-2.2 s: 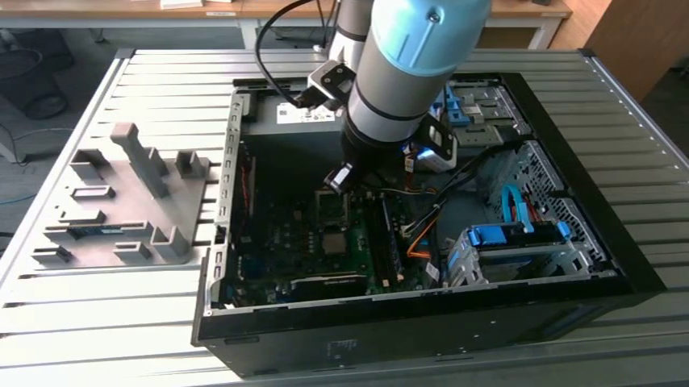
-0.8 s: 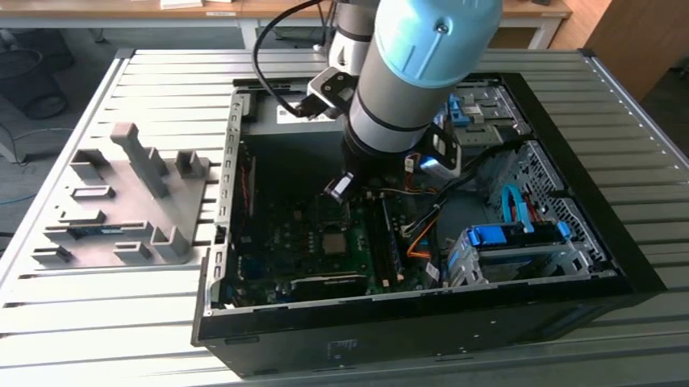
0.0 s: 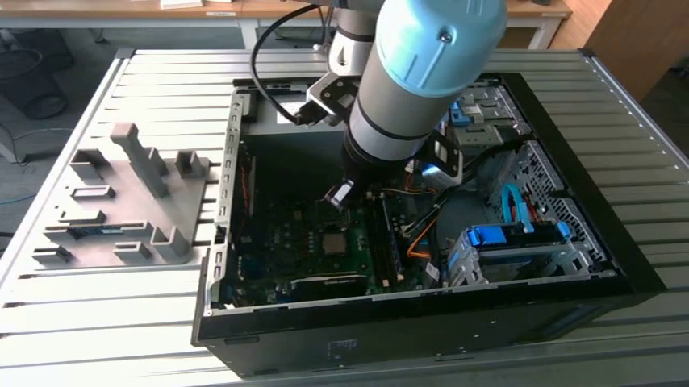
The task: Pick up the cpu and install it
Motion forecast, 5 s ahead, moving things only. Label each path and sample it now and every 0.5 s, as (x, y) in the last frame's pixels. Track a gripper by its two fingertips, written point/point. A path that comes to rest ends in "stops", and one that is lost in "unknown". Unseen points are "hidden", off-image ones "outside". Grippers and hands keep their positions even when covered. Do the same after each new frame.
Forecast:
metal CPU socket load plate: (332, 212) (332, 215) (332, 225) (334, 243) stops
gripper: (356, 197)/(356, 197) (356, 202)/(356, 202) (356, 207)/(356, 207) (357, 209)/(356, 209) (357, 210)/(357, 211) (360, 214)/(360, 214) (361, 219)/(361, 219) (360, 218)/(360, 218) (361, 219)/(360, 219) (363, 219)/(363, 219) (370, 220)/(370, 220)

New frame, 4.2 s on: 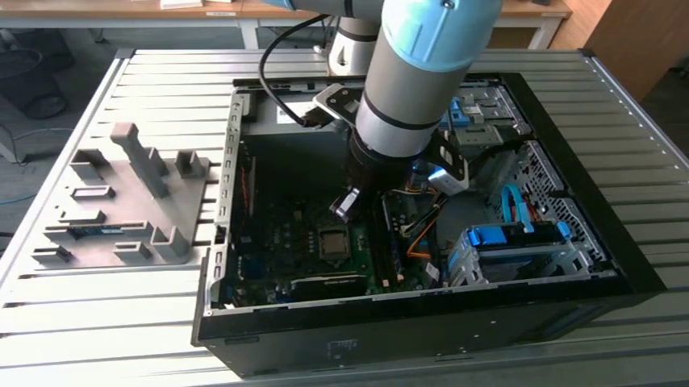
gripper: (361, 219)/(360, 219) (367, 220)/(367, 220) (371, 220)/(371, 220) (372, 220)/(372, 220) (373, 220)/(372, 220) (373, 219)/(373, 219) (374, 212)/(374, 212) (374, 211)/(374, 211) (372, 203)/(372, 203) (370, 192)/(370, 192) (364, 190)/(364, 190)

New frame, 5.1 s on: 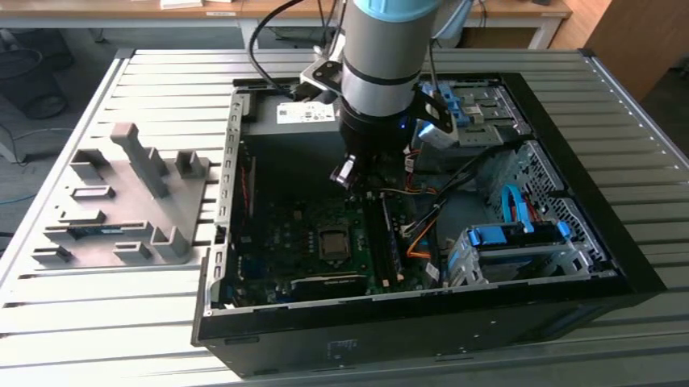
gripper: (363, 190)/(363, 190) (360, 189)/(360, 189) (358, 193)/(358, 193) (359, 201)/(358, 201) (359, 209)/(359, 209) (360, 215)/(360, 215) (359, 218)/(359, 218) (358, 219)/(358, 219) (358, 221)/(358, 221) (356, 224)/(356, 224) (355, 228)/(355, 228)

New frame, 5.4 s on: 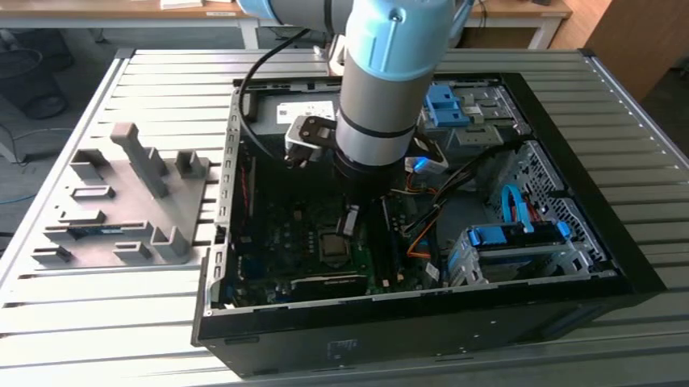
thin metal socket locking lever: (348, 228) (348, 231) (349, 234) (349, 238) (349, 241) (350, 244) stops
gripper: (354, 231)/(354, 231) (353, 234)/(353, 234) (353, 240)/(353, 240) (354, 246)/(354, 246) (354, 252)/(354, 252) (355, 254)/(355, 254) (356, 256)/(356, 256) stops

